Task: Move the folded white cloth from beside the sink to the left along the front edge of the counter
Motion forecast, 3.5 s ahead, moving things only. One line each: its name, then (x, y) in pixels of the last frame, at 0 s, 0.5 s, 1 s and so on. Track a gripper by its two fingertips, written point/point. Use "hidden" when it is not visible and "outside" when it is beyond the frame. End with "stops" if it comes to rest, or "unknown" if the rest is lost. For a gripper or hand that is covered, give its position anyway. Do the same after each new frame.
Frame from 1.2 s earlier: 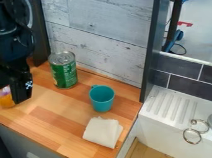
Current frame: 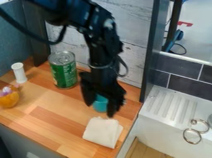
folded white cloth: (103, 132) (103, 135) (100, 141) (62, 143) (51, 135) (31, 129) (23, 126) (21, 125)
black robot gripper: (89, 105)/(111, 116) (100, 124)/(122, 134) (101, 141)/(123, 152) (64, 139)/(80, 152) (49, 132)/(60, 144) (30, 126)/(42, 138) (22, 119)/(35, 130) (14, 111)/(31, 123)

